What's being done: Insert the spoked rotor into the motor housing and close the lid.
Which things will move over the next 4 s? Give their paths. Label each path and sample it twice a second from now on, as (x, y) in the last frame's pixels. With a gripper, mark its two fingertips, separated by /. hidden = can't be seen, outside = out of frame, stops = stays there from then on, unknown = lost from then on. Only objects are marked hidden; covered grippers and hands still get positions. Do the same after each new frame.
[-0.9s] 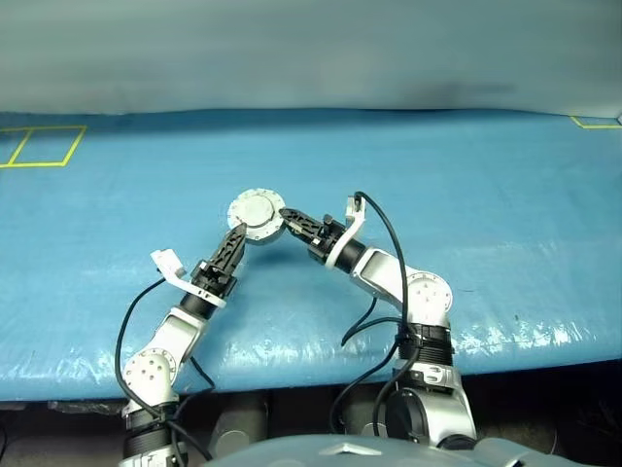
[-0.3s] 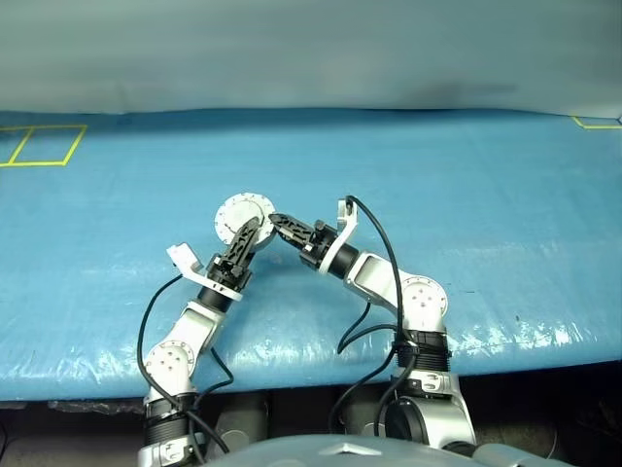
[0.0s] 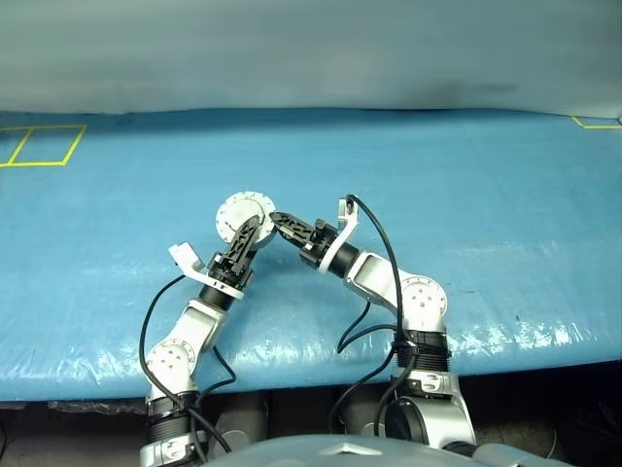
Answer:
round silver motor housing: (247, 220) (246, 220) (230, 220) (189, 221) (163, 220) stops
left gripper: (259, 215)/(257, 238) (258, 215)/(256, 238) (242, 214)/(241, 236) (202, 210)/(203, 229) (166, 212)/(170, 229) (110, 239)/(118, 256) (142, 228)/(156, 246) (206, 229)/(230, 251) (245, 230)/(275, 254)
right gripper: (270, 214)/(274, 230) (269, 214)/(273, 230) (271, 212)/(276, 228) (275, 207)/(282, 223) (277, 204)/(285, 221) (274, 208)/(282, 225) (291, 213)/(290, 231) (319, 218)/(301, 241) (332, 220)/(306, 245)

